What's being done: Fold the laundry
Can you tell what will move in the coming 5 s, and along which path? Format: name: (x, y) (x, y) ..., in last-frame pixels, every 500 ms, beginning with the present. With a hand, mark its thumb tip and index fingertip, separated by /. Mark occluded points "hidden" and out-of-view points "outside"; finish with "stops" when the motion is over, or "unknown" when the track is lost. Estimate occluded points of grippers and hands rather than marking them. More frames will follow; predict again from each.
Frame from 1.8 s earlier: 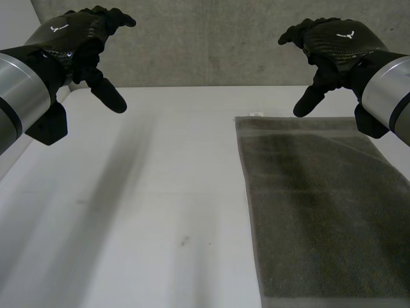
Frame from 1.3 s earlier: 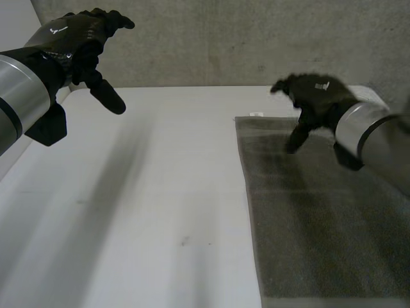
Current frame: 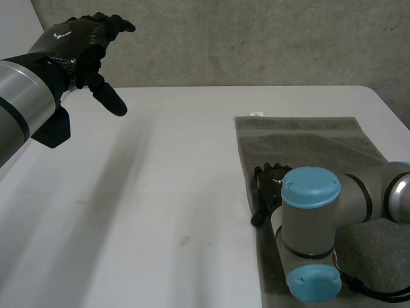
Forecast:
gray towel: (329, 205) (335, 206) (338, 207) (333, 212) (325, 217) (303, 216) (213, 203) (187, 201) (188, 201) (180, 190) (214, 195)
left hand: (123, 112)/(133, 29) (125, 116)/(135, 35) (140, 128)/(151, 56) (182, 154)/(198, 95) (229, 168)/(247, 127) (221, 153)/(230, 136) (157, 115)/(173, 89) (130, 89)/(146, 59) (127, 94)/(140, 69) (120, 102)/(134, 75) (131, 168)/(143, 146)
right hand: (255, 223)/(258, 171) (292, 196)/(291, 163) (313, 167)/(306, 143) (303, 151)/(287, 121) (282, 168)/(261, 133) (281, 174)/(261, 136) (271, 191)/(252, 140) (254, 275)/(230, 210) (223, 268)/(205, 223) (241, 218)/(228, 187) (314, 159)/(297, 135)

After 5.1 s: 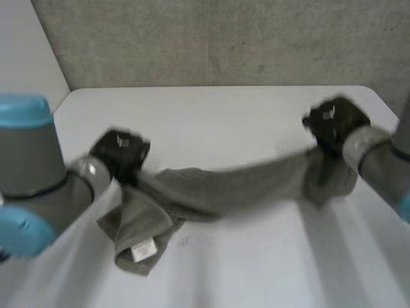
gray towel: (219, 196) (231, 168) (232, 161) (229, 161) (229, 163) (224, 162) (230, 180) (241, 80) (222, 139) (223, 160) (232, 168)
left hand: (133, 178)/(145, 158) (134, 173)/(146, 151) (143, 176)/(155, 153) (147, 160)/(158, 137) (148, 171)/(160, 147) (147, 171)/(159, 147) (136, 207)/(152, 186) (115, 58)/(127, 41) (132, 156)/(146, 137) (134, 185)/(147, 162) (122, 205)/(136, 182)
right hand: (325, 150)/(308, 126) (327, 150)/(310, 129) (329, 161)/(314, 127) (343, 176)/(325, 130) (316, 215)/(297, 175) (317, 184)/(306, 159) (365, 197)/(336, 171) outside (331, 179)/(315, 151) (352, 183)/(337, 156) (372, 195)/(354, 168)

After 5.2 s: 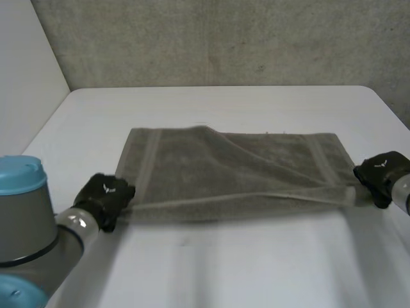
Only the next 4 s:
gray towel: (236, 174) (242, 189) (246, 176) (246, 176) (246, 176) (246, 176) (265, 177) (262, 176) (234, 182)
left hand: (115, 221)/(131, 198) (119, 192)/(139, 171) (145, 150)/(158, 132) (146, 146)/(167, 109) (135, 189)/(163, 135) (134, 194)/(159, 139) (132, 185)/(156, 127) (129, 164)/(144, 97) (132, 166)/(149, 99)
right hand: (379, 202)/(358, 175) (394, 201)/(367, 175) (357, 161)/(348, 140) (375, 155)/(362, 108) (386, 210)/(365, 164) (379, 200)/(370, 176) (387, 168)/(377, 144) (281, 135)/(260, 103) (195, 188)/(168, 155)

